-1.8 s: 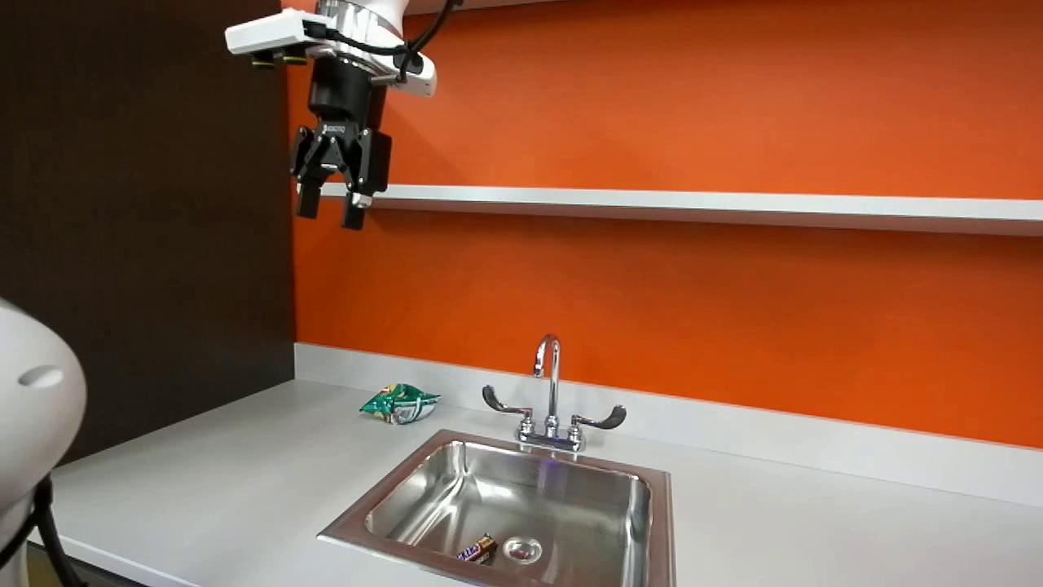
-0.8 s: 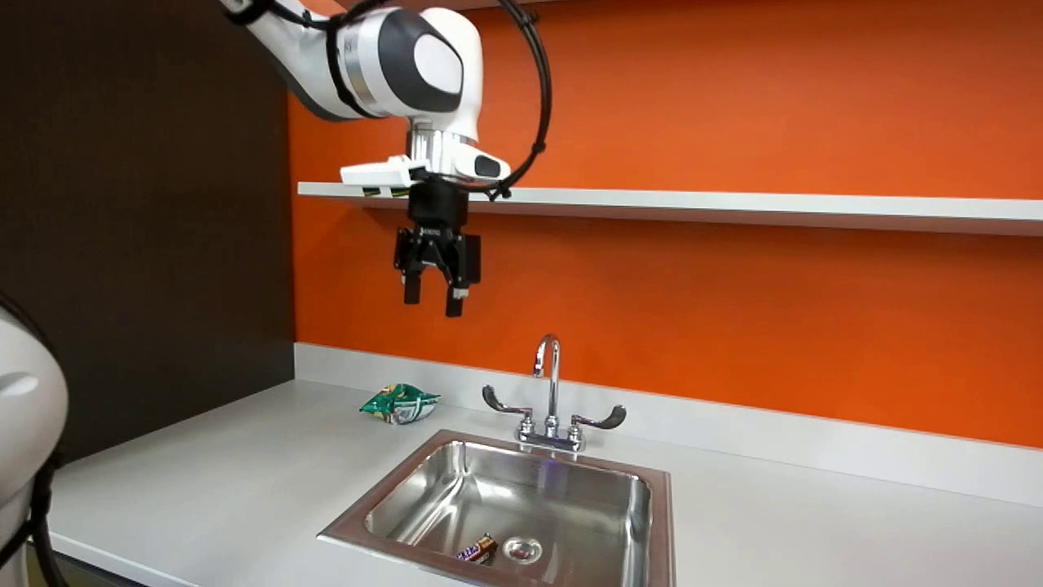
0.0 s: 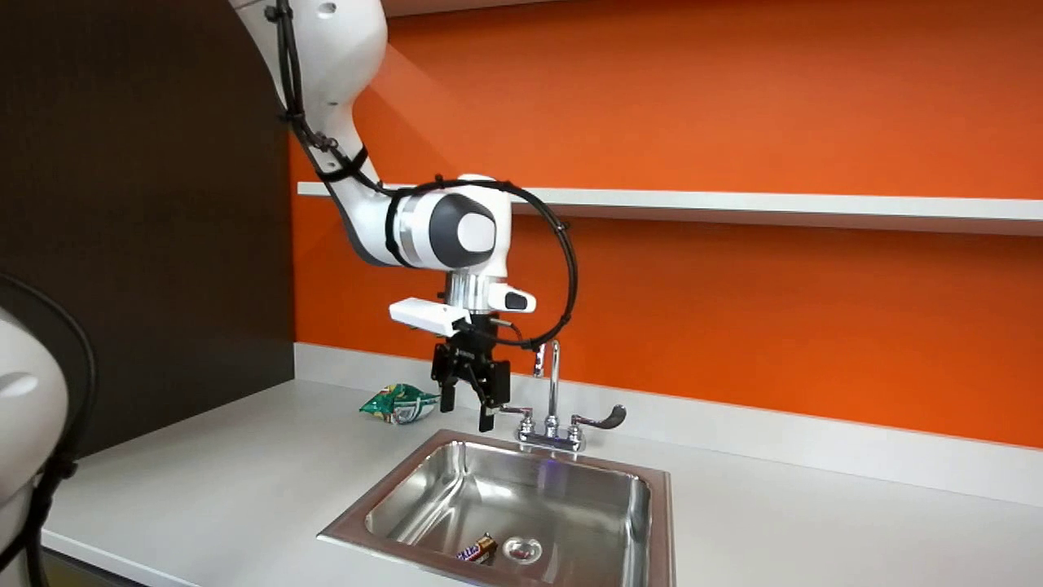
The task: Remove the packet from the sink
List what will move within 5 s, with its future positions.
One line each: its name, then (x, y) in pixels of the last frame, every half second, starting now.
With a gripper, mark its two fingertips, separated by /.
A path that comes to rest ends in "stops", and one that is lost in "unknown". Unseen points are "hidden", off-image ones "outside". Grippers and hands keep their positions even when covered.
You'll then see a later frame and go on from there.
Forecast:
gripper: (487, 429)/(448, 412) (487, 480)/(449, 461) (485, 507)/(446, 487) (485, 507)/(447, 486) (490, 522)/(453, 501) (491, 539)/(453, 518) (483, 554)/(444, 534) (482, 567)/(443, 548) (484, 571)/(445, 553) (486, 575)/(447, 556) (478, 581)/(457, 571)

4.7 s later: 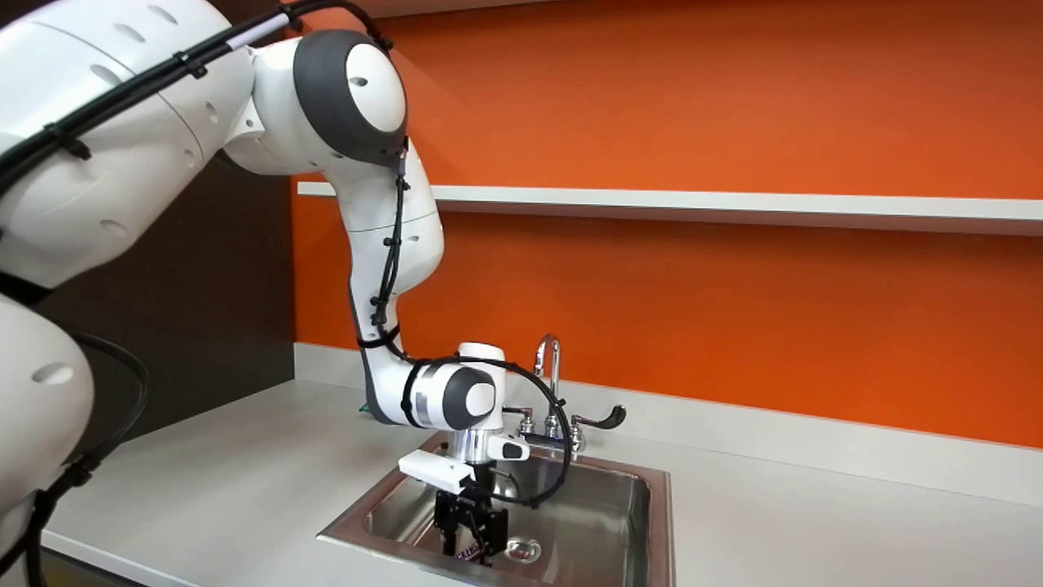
brown candy bar packet: (477, 551) (477, 551) (476, 553) (473, 539) (463, 503) (428, 485) (392, 468) (353, 468) (328, 474) stops
gripper: (485, 577)/(449, 560) (475, 581)/(460, 574) (474, 580)/(463, 575) (476, 558)/(467, 554) (472, 511)/(463, 507) (452, 482)/(442, 479) (411, 472)/(400, 471) (358, 469)/(346, 469) (334, 479)/(322, 480) (348, 475)/(312, 477) (367, 455)/(319, 455)

